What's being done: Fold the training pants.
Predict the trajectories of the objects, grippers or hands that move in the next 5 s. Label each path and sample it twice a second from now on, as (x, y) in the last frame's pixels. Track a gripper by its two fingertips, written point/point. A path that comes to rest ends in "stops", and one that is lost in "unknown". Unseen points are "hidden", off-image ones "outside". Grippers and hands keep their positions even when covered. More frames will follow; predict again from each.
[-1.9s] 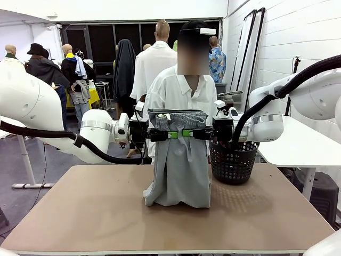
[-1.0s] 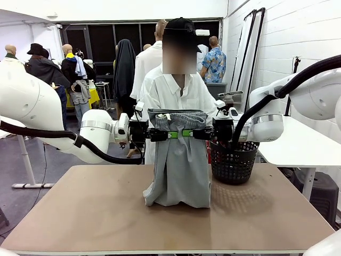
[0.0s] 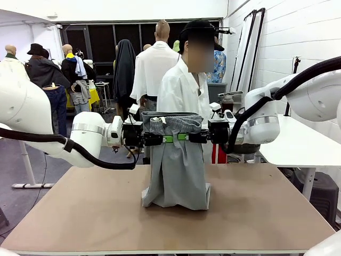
grey training pants: (176, 162) (173, 167) (173, 162) (174, 144) (172, 136) (170, 133) (172, 146) (172, 160) (171, 173) (171, 177) (171, 182)
black perforated basket: (241, 129) hidden (265, 125) (269, 125) stops
robot's left gripper: (174, 139)/(174, 138) (171, 144)/(172, 144) (172, 133)/(172, 133) (174, 108)/(174, 108) (173, 89)/(173, 88) (172, 103)/(172, 102) (173, 119)/(173, 119) (172, 140)/(172, 139) (170, 161)/(170, 161) (170, 161)/(170, 161) (168, 168)/(168, 169)
robot's right gripper: (178, 135)/(178, 136) (175, 140)/(175, 140) (174, 130)/(175, 131) (175, 105)/(175, 106) (173, 86)/(173, 87) (173, 100)/(173, 101) (174, 116)/(174, 117) (175, 136)/(176, 137) (175, 158)/(176, 158) (175, 159)/(175, 159) (174, 167)/(174, 167)

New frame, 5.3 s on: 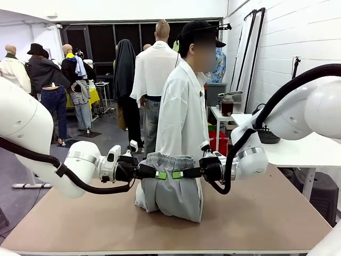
robot's left gripper: (166, 177)/(166, 178) (165, 184)/(165, 185) (168, 182)/(168, 183) (170, 182)/(170, 183) (170, 183)/(170, 184) (170, 179)/(170, 180) (173, 177)/(173, 179) (174, 180)/(174, 181) stops
robot's right gripper: (172, 175)/(172, 175) (171, 182)/(171, 182) (174, 181)/(174, 180) (175, 182)/(175, 181) (174, 182)/(174, 181) (174, 179)/(174, 178) (176, 177)/(176, 176) (177, 179)/(177, 178) stops

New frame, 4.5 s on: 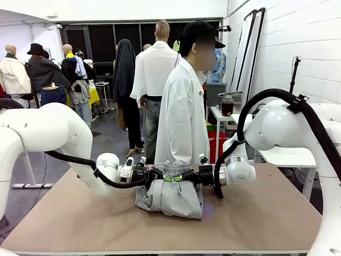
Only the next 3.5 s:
robot's left gripper: (171, 181)/(171, 183) (172, 181)/(172, 183) (170, 176)/(168, 184) (160, 170)/(157, 184) (144, 161)/(140, 174) (142, 158)/(136, 171) stops
robot's right gripper: (175, 181)/(175, 180) (176, 181)/(175, 180) (181, 181)/(179, 175) (193, 180)/(188, 169) (206, 172)/(198, 162) (210, 164)/(200, 155) stops

